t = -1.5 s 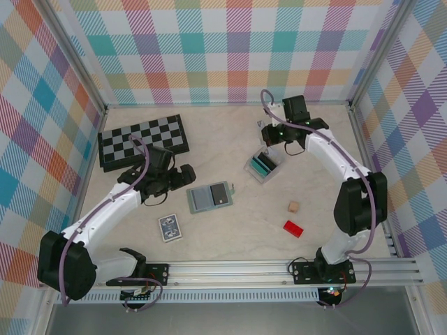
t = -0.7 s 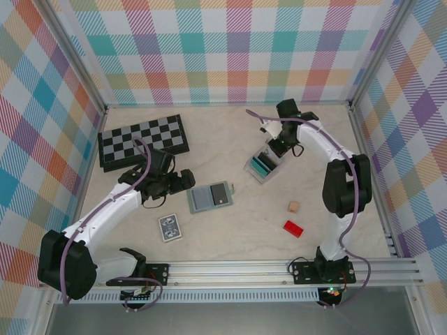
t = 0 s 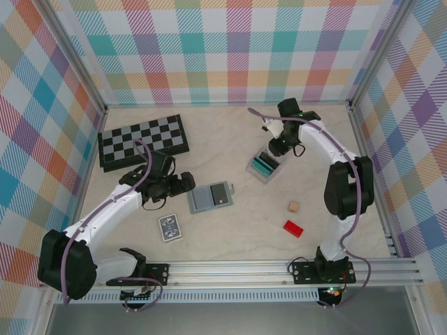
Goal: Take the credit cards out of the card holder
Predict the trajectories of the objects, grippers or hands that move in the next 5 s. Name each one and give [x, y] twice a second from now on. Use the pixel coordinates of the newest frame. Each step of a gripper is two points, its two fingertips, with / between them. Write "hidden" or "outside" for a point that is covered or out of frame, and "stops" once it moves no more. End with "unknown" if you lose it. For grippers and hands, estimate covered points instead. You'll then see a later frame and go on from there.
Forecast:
robot's left gripper: [166, 192]/[189, 184] [182, 193]/[201, 182] [204, 189]/[211, 183] [209, 191]/[211, 189] [209, 194]/[211, 193] [210, 195]/[212, 193] [211, 191]/[214, 190] [211, 196]/[214, 194] stops
robot's right gripper: [275, 151]/[280, 147] [252, 152]/[260, 150] [220, 179]/[226, 179] [223, 186]/[226, 186] [223, 189]/[227, 189] stops

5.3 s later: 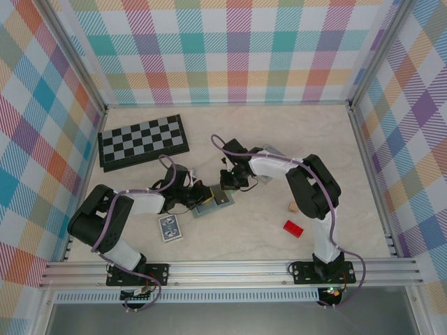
plain black credit card: [219, 195] [207, 198] [203, 197] [207, 175] [212, 163] [215, 158] [241, 141] [274, 138] [272, 148] [272, 153] [272, 158]
robot's left gripper: [213, 195]/[213, 195] [205, 198]/[205, 198] [197, 197]/[197, 197] [200, 176]/[200, 176] [205, 162]/[205, 162] [195, 169]/[198, 166] [166, 183]/[184, 172] [158, 187]/[181, 176] [159, 189]/[182, 177] [162, 189]/[184, 177] [164, 190]/[185, 178]
robot's right gripper: [224, 189]/[225, 189] [225, 188]/[226, 188] [220, 181]/[225, 182] [213, 170]/[222, 174] [215, 160]/[219, 164] [218, 161]/[218, 161] [245, 143]/[245, 143] [280, 136]/[280, 136] [273, 147]/[273, 147] [272, 156]/[272, 156] [272, 160]/[274, 157]

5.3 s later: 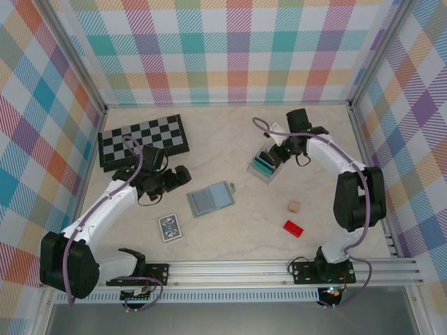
robot's left gripper: [164, 190]/[186, 178] [172, 193]/[191, 181] [185, 198]/[200, 185] [191, 199]/[200, 191] [193, 201]/[201, 194] [195, 200]/[203, 194] [199, 199]/[205, 194] [210, 191]/[214, 188] [207, 192]/[211, 189] [197, 189]/[201, 186] [205, 194]/[207, 192]
robot's right gripper: [272, 154]/[275, 151] [263, 141]/[271, 138] [226, 175]/[233, 174] [218, 192]/[226, 191] [222, 194]/[230, 193] [221, 194]/[229, 194] [222, 194]/[229, 194] [220, 194]/[228, 194] [222, 194]/[229, 193] [219, 183]/[225, 182] [219, 191]/[222, 191]

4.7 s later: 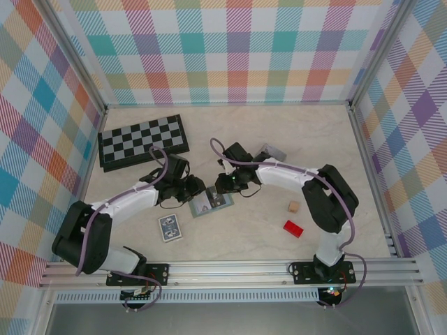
black patterned credit card: [216, 197] [216, 197] [216, 197] [216, 197] [217, 195] [210, 192] [201, 189] [207, 176] [212, 166] [214, 165] [217, 163]
robot's left gripper: [201, 192]/[204, 189] [206, 193]/[208, 191] [206, 195]/[208, 193] [209, 195]/[212, 193] [210, 192]/[211, 192] [206, 191]/[206, 191] [195, 185]/[195, 185] [202, 167]/[202, 167] [205, 162]/[205, 162] [206, 162]/[206, 162] [192, 177]/[204, 167]
robot's right gripper: [218, 190]/[222, 189] [221, 192]/[224, 192] [221, 192]/[225, 192] [221, 193]/[224, 192] [221, 193]/[224, 192] [222, 192]/[225, 192] [220, 180]/[227, 180] [220, 164]/[229, 168] [217, 161]/[220, 164] [217, 162]/[219, 164] [221, 160]/[221, 160]

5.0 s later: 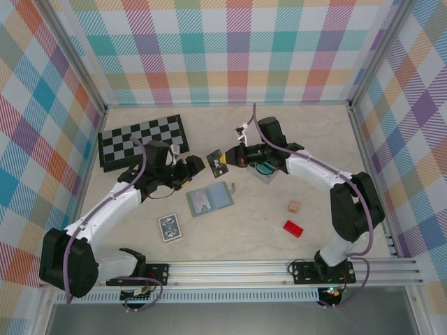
black patterned credit card: [217, 163] [252, 147] [267, 152] [271, 157] [272, 158] [272, 158] [272, 158] hidden hidden hidden hidden
robot's left gripper: [191, 177]/[204, 167] [169, 186]/[191, 175] [173, 185]/[194, 174] [172, 184]/[193, 173] [173, 185]/[194, 173] [176, 184]/[196, 173] [181, 189]/[202, 178] [186, 200]/[195, 193] [191, 200]/[194, 197] stops
robot's right gripper: [222, 160]/[222, 160] [254, 144]/[254, 144] [271, 147]/[271, 147] [270, 155]/[270, 155] [271, 156]/[271, 155] [268, 149]/[274, 143] [258, 150]/[269, 149] [214, 186]/[223, 186] [208, 189]/[215, 190] [208, 194]/[212, 194] [207, 196]/[210, 196]

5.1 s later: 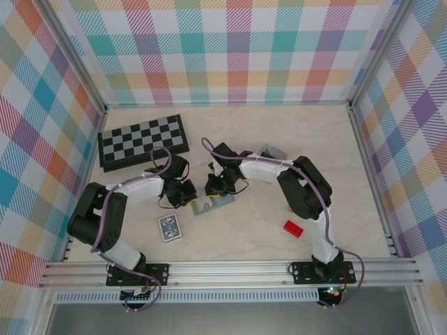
white patterned credit card: [203, 198] [204, 198] [205, 198] [205, 198] [205, 198] [205, 198] [205, 198] [207, 197] [213, 192] [218, 184] [227, 167]
robot's left gripper: [193, 200]/[194, 200] [193, 200]/[194, 200] [193, 200]/[194, 199] [193, 196]/[194, 196] [196, 193]/[197, 193] [196, 198]/[197, 197] [195, 197]/[196, 197] [195, 197]/[196, 197] [194, 196]/[198, 193] [193, 183]/[208, 172] [205, 164]/[218, 151]
robot's right gripper: [207, 196]/[210, 196] [207, 197]/[209, 197] [211, 194]/[211, 194] [211, 193]/[214, 193] [208, 194]/[212, 195] [208, 195]/[212, 195] [208, 195]/[212, 196] [210, 195]/[210, 195] [217, 187]/[217, 187] [221, 181]/[221, 181] [235, 165]/[235, 165]

